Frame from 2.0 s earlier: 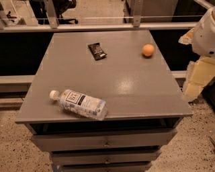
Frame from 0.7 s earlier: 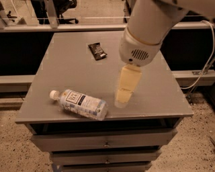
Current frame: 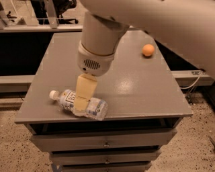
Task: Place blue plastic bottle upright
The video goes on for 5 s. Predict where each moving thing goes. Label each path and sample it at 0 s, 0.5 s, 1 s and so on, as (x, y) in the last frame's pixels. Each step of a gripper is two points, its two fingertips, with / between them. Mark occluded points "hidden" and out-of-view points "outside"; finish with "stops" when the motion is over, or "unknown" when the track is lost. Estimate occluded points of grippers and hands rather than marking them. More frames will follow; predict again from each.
clear plastic bottle with blue label: (81, 104) (81, 104) (81, 104) (81, 104) (81, 104) (81, 103) (84, 98) (81, 85) (79, 62) (74, 45) (71, 39)
robot gripper with yellow fingers: (79, 114)/(88, 69) (60, 115)/(73, 75) (50, 116)/(66, 80) (49, 116)/(65, 85) (54, 115)/(67, 88) (60, 112)/(70, 90) (67, 103)/(73, 91) (64, 88)/(71, 76) (62, 62)/(69, 50) (59, 42)/(67, 31) (58, 36)/(66, 24)

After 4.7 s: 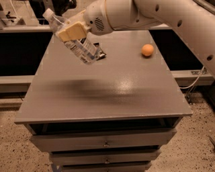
clear plastic bottle with blue label: (72, 39) (71, 39) (69, 39) (69, 40) (70, 46) (72, 54) (75, 61) (76, 66) (78, 68) (80, 69) (81, 69)
robot gripper with yellow fingers: (58, 36)/(66, 24) (57, 37)/(66, 24) (56, 37)/(67, 23) (56, 39)/(68, 24) (58, 45)/(71, 30) (62, 52)/(74, 37) (65, 59)/(77, 45) (67, 64)/(79, 49) (69, 67)/(81, 52) (72, 69)/(84, 54) (87, 72)/(100, 49)

